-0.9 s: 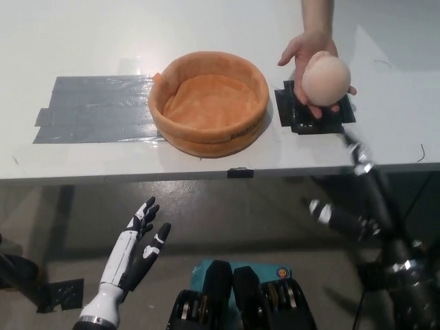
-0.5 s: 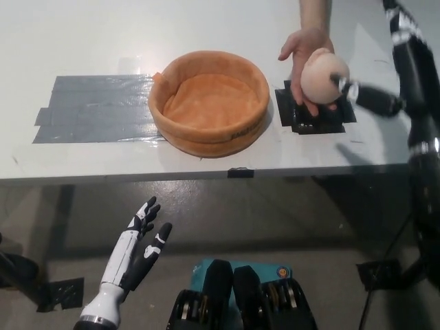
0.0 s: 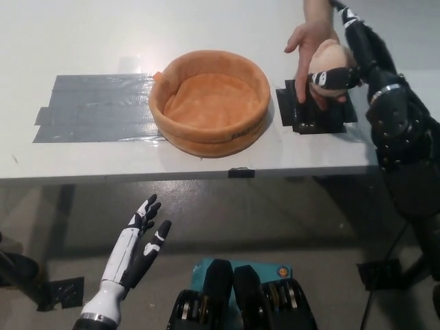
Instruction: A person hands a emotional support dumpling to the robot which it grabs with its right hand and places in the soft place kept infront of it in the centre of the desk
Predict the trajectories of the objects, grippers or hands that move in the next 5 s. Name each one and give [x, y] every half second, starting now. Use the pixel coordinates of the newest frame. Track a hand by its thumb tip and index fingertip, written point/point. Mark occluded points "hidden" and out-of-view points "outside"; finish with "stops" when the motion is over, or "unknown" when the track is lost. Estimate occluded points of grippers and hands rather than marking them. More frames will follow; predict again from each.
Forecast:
pale pink plush dumpling: [331, 69] [327, 84] [346, 78] [353, 76] [342, 42] [280, 32] [219, 77] [209, 100] [205, 112] [206, 111] [200, 113]
left robot hand: [168, 221]/[155, 195] [168, 219]/[155, 192] [167, 215]/[155, 188] [164, 208]/[156, 183] [164, 206]/[157, 181] [164, 206]/[158, 181] [165, 205]/[158, 179] [165, 204]/[158, 178] [167, 204]/[158, 178] [167, 205]/[159, 179] [167, 218]/[158, 192]
right robot hand: [307, 78]/[331, 1] [297, 115]/[308, 46] [324, 67]/[323, 50] [335, 41]/[331, 27] [321, 7]/[326, 4] [252, 7]/[258, 4] [193, 40]/[185, 27] [185, 56]/[195, 9] [202, 62]/[231, 0] [248, 97]/[287, 2] [329, 199]/[372, 128]
human hand: [286, 51]/[301, 102] [285, 61]/[293, 118] [297, 62]/[311, 115] [296, 29]/[314, 79] outside outside outside outside outside outside outside

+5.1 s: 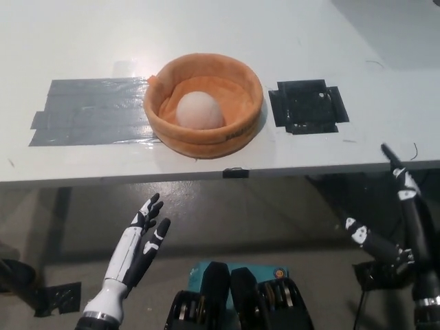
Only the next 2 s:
left robot hand: [167, 219]/[157, 194] [170, 221]/[157, 194] [172, 223]/[156, 195] [171, 226]/[154, 198] [170, 230]/[154, 203]
right robot hand: [340, 212]/[384, 146] [327, 234]/[357, 181] [319, 238]/[348, 185] [316, 242]/[342, 188] [317, 242]/[340, 192]

